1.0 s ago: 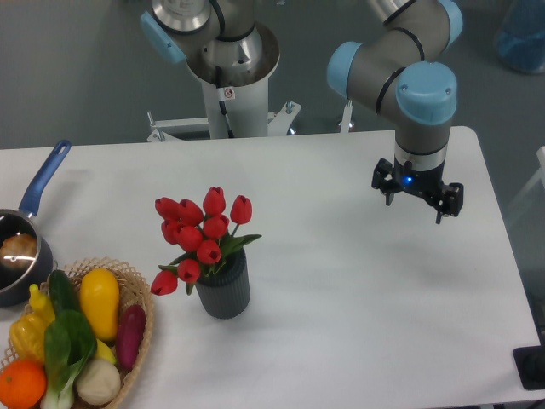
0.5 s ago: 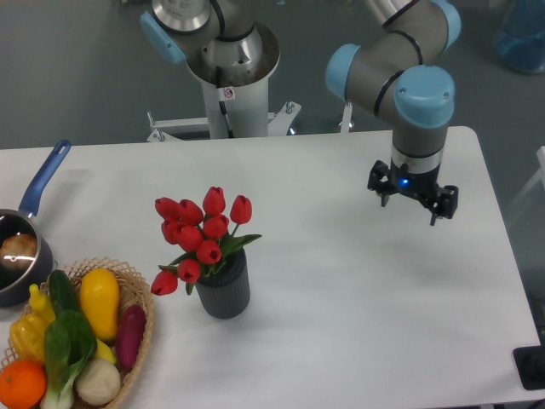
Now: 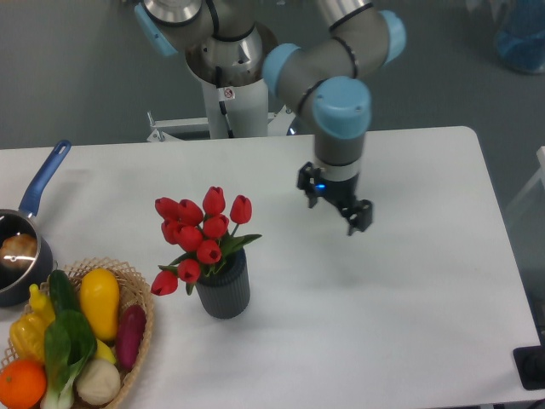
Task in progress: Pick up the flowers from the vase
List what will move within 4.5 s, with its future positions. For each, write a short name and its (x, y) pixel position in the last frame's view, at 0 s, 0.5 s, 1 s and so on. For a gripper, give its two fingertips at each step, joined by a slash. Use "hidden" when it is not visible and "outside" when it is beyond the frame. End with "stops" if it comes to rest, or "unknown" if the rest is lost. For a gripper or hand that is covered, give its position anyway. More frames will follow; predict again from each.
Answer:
red tulip bouquet: (206, 241) (206, 241) (206, 241) (209, 244) (211, 246) (213, 242) (222, 206) (341, 195) (410, 219) (429, 254)
gripper: (347, 229)/(311, 204) (295, 245)/(259, 215) (263, 257)/(226, 221) (241, 267)/(205, 226) (214, 250)/(214, 250) (222, 230)/(222, 230) (218, 191)/(218, 191) (318, 167)/(318, 167) (405, 211)/(405, 211) (435, 225)/(435, 225)

